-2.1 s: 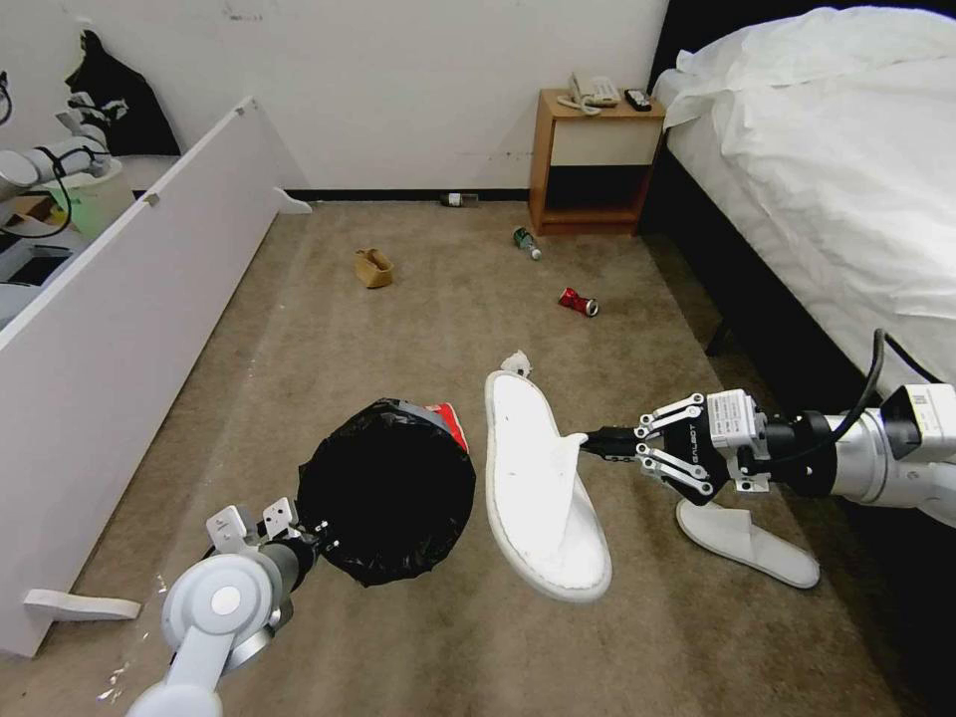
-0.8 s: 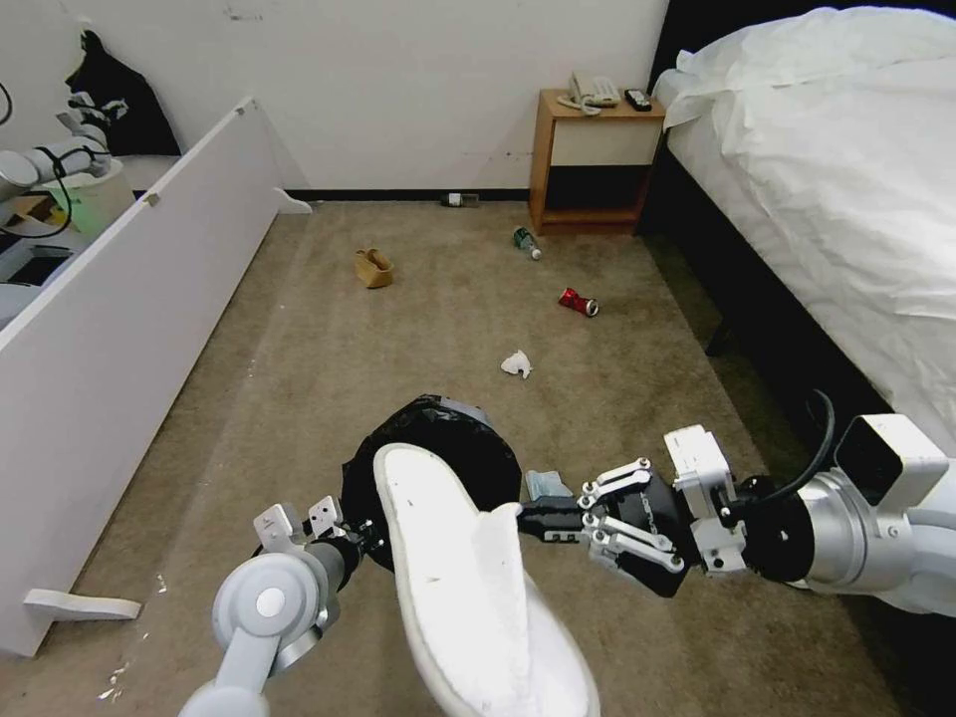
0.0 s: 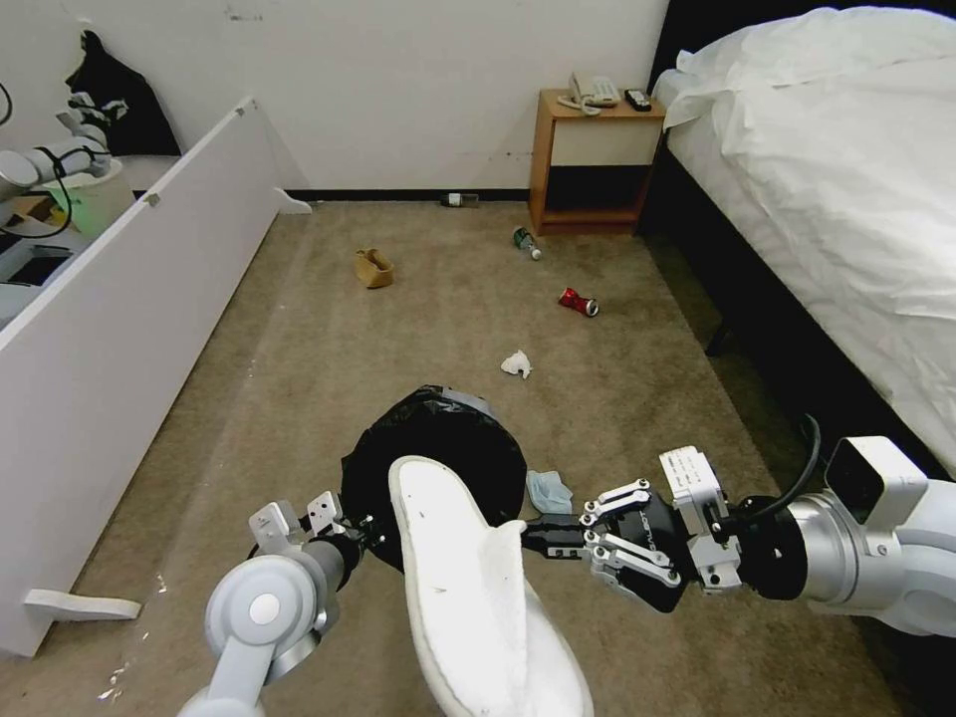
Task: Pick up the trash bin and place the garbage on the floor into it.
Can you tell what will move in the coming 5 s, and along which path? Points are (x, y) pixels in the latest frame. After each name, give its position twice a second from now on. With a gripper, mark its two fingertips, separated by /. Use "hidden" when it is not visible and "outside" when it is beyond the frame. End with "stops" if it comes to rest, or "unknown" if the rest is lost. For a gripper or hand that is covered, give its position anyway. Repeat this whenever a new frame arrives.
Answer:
trash bin with black liner: (433, 482) (444, 484) (465, 491) (476, 489) (489, 490) (498, 490) (501, 491) (511, 501) (518, 511) (503, 510) (474, 505)
white slipper: (484, 606) (506, 574) (512, 553) (515, 543) (516, 540) (519, 545) (522, 572) (529, 595) (535, 606) (524, 603) (498, 591)
robot's left gripper: (384, 523)/(384, 523) (392, 525)/(392, 524) (410, 528)/(410, 528) (422, 525)/(423, 524) (434, 526)/(435, 526) (445, 525)/(445, 525) (447, 527)/(447, 527) (451, 538)/(451, 538) (463, 548)/(463, 548) (458, 553)/(458, 552) (434, 555)/(434, 555)
robot's right gripper: (516, 534)/(516, 535) (533, 509)/(533, 509) (538, 498)/(538, 498) (542, 492)/(542, 492) (543, 490)/(543, 490) (546, 491)/(546, 491) (554, 483)/(552, 492) (568, 456)/(555, 499) (579, 439)/(560, 493) (581, 412)/(562, 467) (583, 391)/(563, 444)

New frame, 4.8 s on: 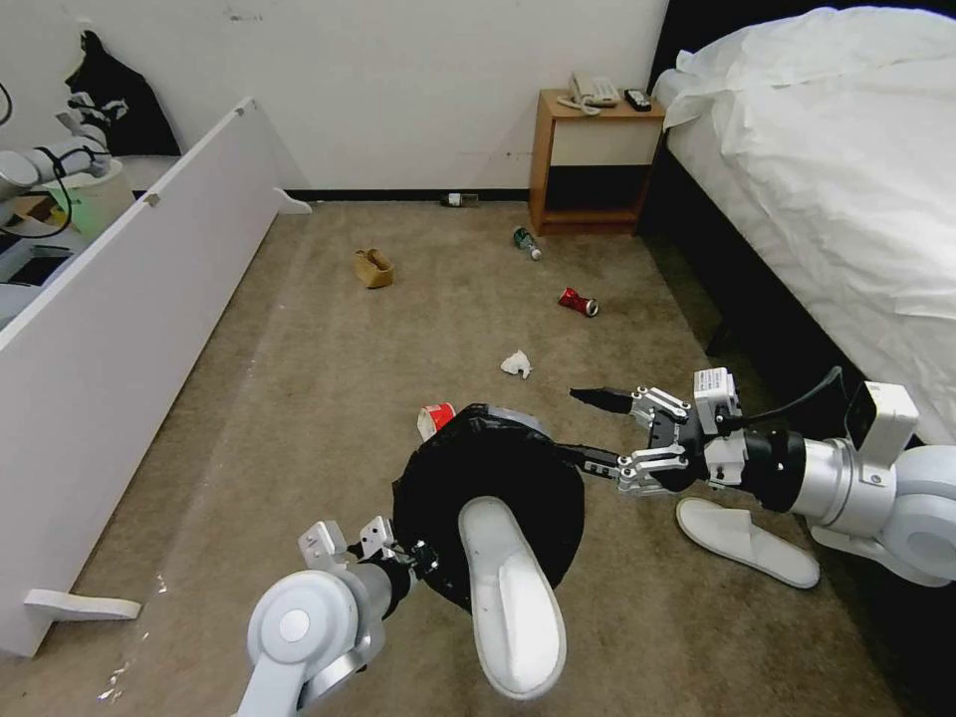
trash bin with black liner: (488, 508) (451, 500) (436, 533) (437, 551) (436, 553) (437, 538) (453, 539) (462, 531) (463, 522) (464, 512) (465, 509)
white slipper: (511, 599) (478, 580) (463, 599) (462, 601) (459, 589) (459, 577) (469, 583) (475, 576) (477, 566) (479, 557) (480, 556)
robot's left gripper: (444, 554)/(444, 554) (411, 549)/(411, 548) (397, 585)/(398, 584) (400, 622)/(400, 621) (404, 611)/(404, 611) (395, 590)/(395, 590) (406, 594)/(406, 594) (413, 582)/(413, 581) (413, 555)/(413, 554) (417, 559)/(418, 559) (417, 563)/(417, 563)
robot's right gripper: (581, 395)/(562, 449) (587, 389)/(567, 440) (594, 401)/(573, 448) (595, 412)/(574, 459) (594, 414)/(574, 459) (607, 392)/(583, 429) (674, 394)/(643, 420) (715, 429)/(684, 457) (744, 439)/(695, 479) (747, 441)/(695, 481) (756, 424)/(697, 473)

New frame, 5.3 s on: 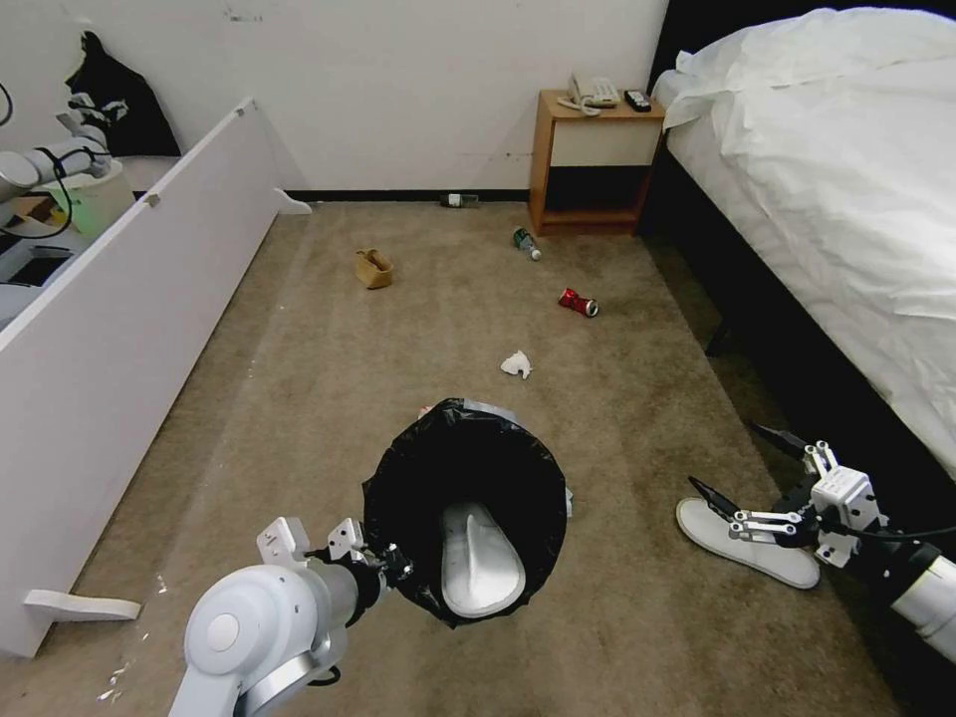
trash bin with black liner: (465, 511) (463, 511) (462, 511) (460, 510) (459, 509) (459, 509) (457, 509) (456, 508) (456, 506) (451, 502) (448, 500)
white slipper: (480, 559) (478, 559) (476, 559) (475, 558) (474, 557) (474, 557) (472, 556) (471, 555) (469, 553) (466, 548) (463, 546)
robot's right gripper: (755, 428)/(695, 481) (755, 432)/(695, 485) (750, 436)/(692, 488) (752, 434)/(694, 486) (752, 434)/(693, 486) (744, 441)/(690, 495) (744, 439)/(688, 492) (746, 441)/(690, 494) (743, 452)/(692, 507) (750, 450)/(706, 500) (763, 465)/(721, 513)

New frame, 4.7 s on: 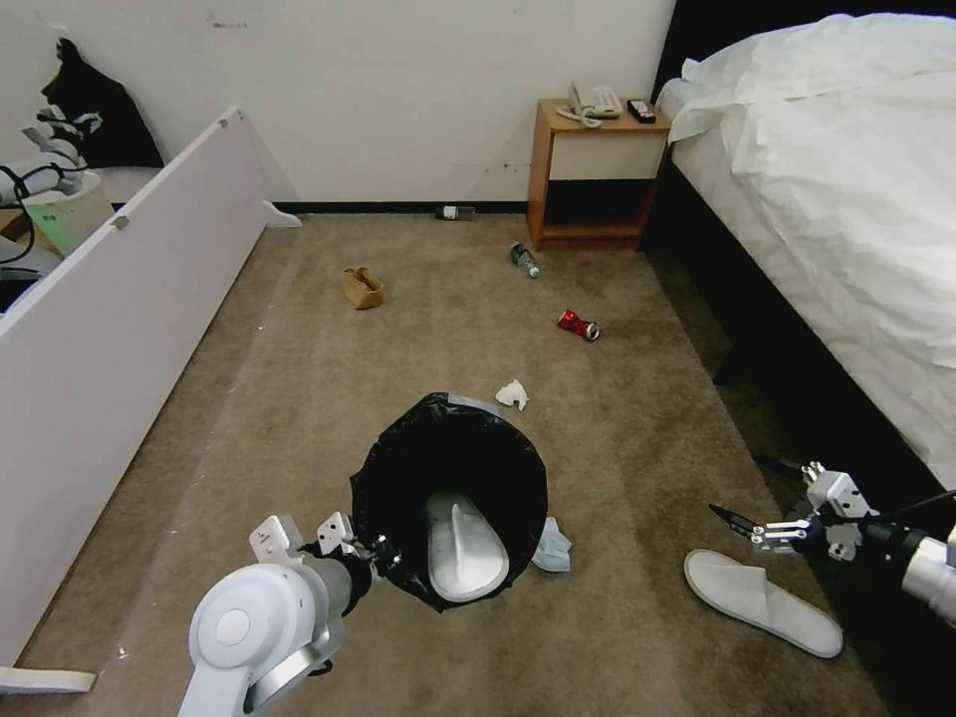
trash bin with black liner: (450, 500) (447, 500) (446, 500) (445, 499) (445, 499) (446, 498) (444, 497) (437, 493) (434, 488) stops
white slipper: (465, 547) (462, 545) (461, 545) (460, 544) (460, 543) (461, 541) (459, 538) (452, 533) (449, 528) stops
robot's left gripper: (404, 553)/(404, 553) (403, 552)/(403, 552) (401, 551)/(401, 551) (402, 550)/(402, 550) (402, 549)/(402, 549) (401, 549)/(401, 549) (402, 546)/(402, 546) (397, 542)/(398, 541) (394, 538)/(395, 537) stops
robot's right gripper: (757, 459)/(715, 507) (765, 468)/(724, 517) (765, 484)/(730, 532) (768, 504)/(744, 550) (782, 527)/(761, 569) (805, 530)/(780, 564) (829, 540)/(804, 576) (810, 531)/(793, 573) (798, 525)/(790, 572) (774, 526)/(772, 574) (755, 533)/(755, 581)

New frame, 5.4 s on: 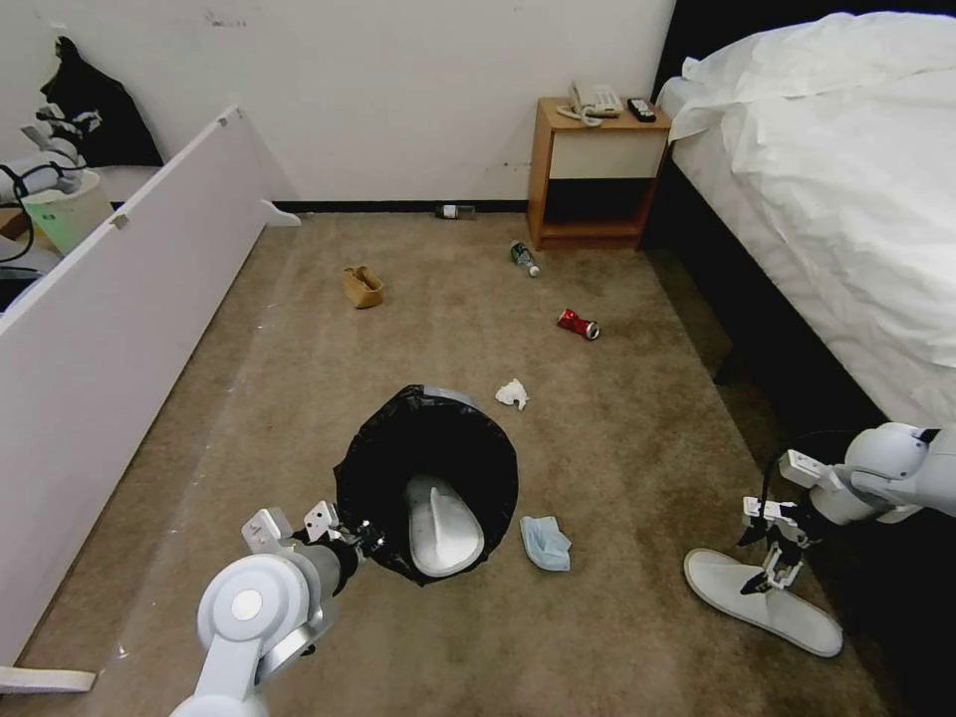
robot's right gripper: (743, 542)/(744, 590) (741, 543)/(742, 588) (742, 549)/(743, 593) (719, 551)/(720, 595) (720, 555)/(717, 598) (731, 556)/(727, 599) (740, 547)/(733, 590) (741, 539)/(727, 579) (735, 549)/(720, 587) (728, 565)/(713, 600) (723, 586)/(708, 622)

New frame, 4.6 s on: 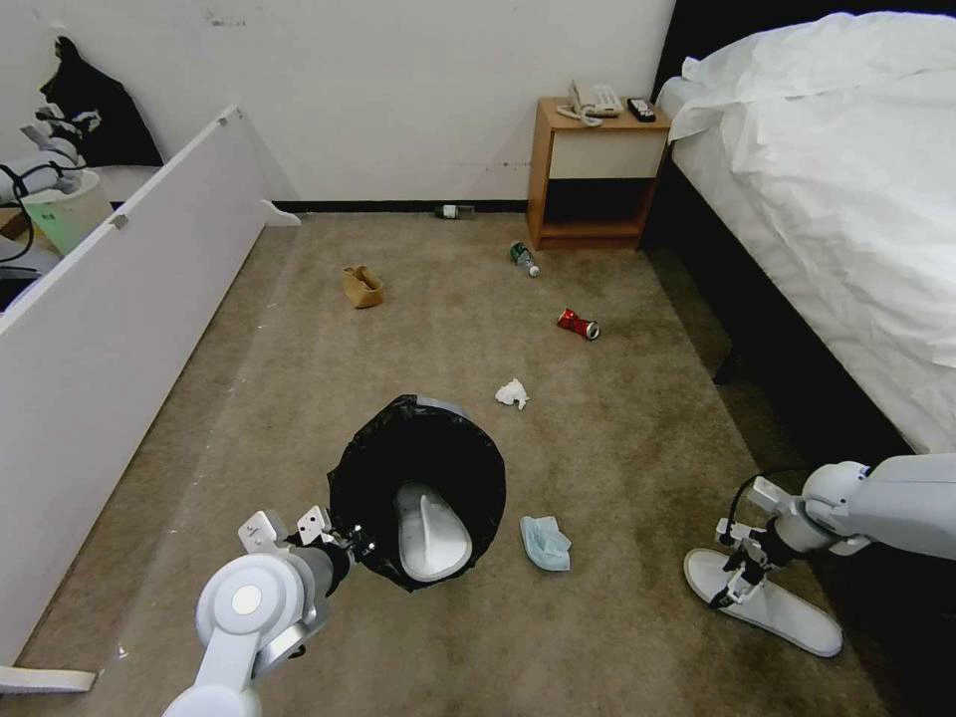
robot's right gripper: (727, 570)/(712, 605) (724, 589)/(709, 624) (726, 586)/(711, 621) (739, 552)/(722, 586) (753, 551)/(735, 585) (755, 547)/(738, 581) (756, 560)/(740, 594) (750, 561)/(734, 595) (747, 559)/(731, 593) (742, 555)/(726, 590) (739, 552)/(724, 588)

